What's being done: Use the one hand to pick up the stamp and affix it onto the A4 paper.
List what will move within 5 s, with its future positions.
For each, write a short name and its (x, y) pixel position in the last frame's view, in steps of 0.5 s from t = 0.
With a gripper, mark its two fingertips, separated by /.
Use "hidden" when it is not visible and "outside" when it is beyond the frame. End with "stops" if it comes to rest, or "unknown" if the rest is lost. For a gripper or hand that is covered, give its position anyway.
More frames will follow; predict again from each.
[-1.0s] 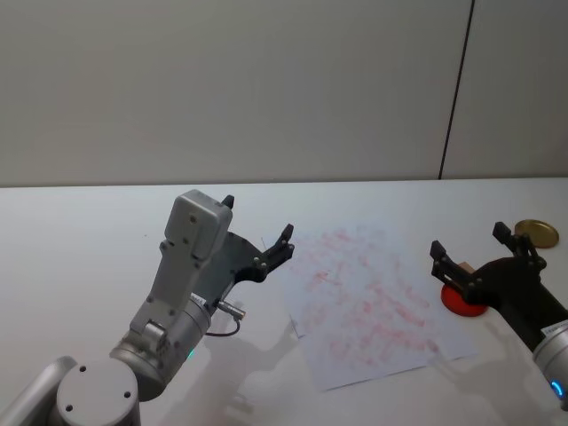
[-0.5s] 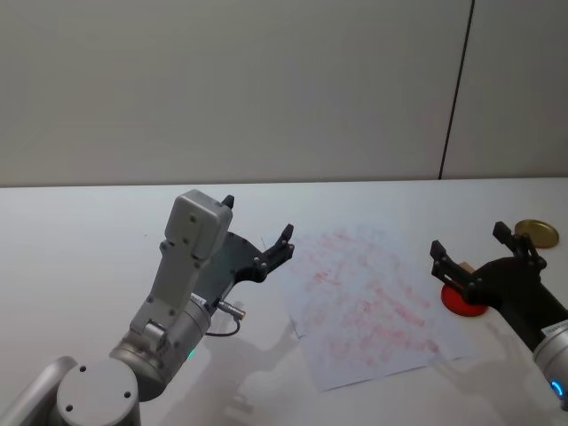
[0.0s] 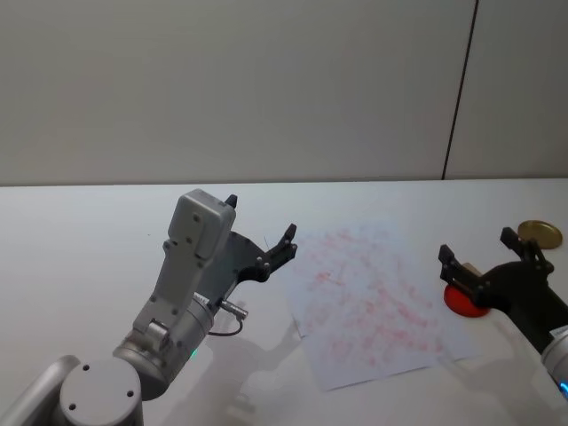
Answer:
wooden block stamp: (472, 280) (472, 280) (472, 280) (472, 280) (472, 280) (470, 280) (461, 273) (450, 265) (447, 282) (446, 306) (444, 320)
robot's right gripper: (435, 262)/(491, 244) (453, 278)/(506, 262) (459, 288)/(510, 272) (454, 294)/(502, 278) (447, 295)/(492, 281) (452, 290)/(476, 282) (458, 285)/(469, 281) (443, 273)/(454, 268) (427, 291)/(438, 286) (431, 316)/(441, 311) (433, 332)/(443, 327)

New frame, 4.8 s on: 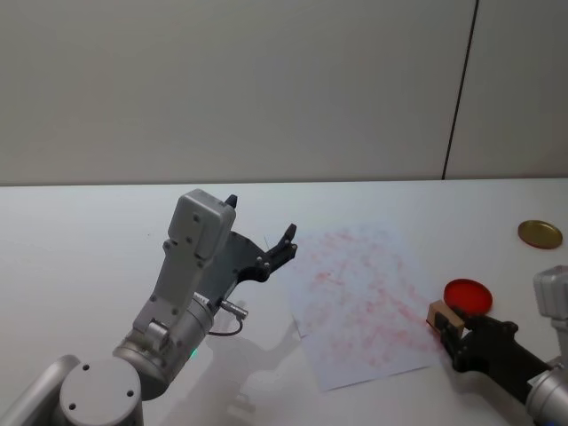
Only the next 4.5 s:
wooden block stamp: (445, 319) (444, 321) (443, 322) (446, 304) (455, 256) (462, 259) (467, 272) (472, 280) (474, 283) (475, 283)
robot's right gripper: (433, 328)/(443, 323) (433, 337)/(443, 332) (431, 337)/(441, 332) (433, 309)/(443, 304) (445, 267)/(456, 263) (451, 266)/(461, 262) (455, 281)/(466, 277) (459, 289)/(470, 285) (455, 293)/(473, 286) (444, 288)/(483, 272)

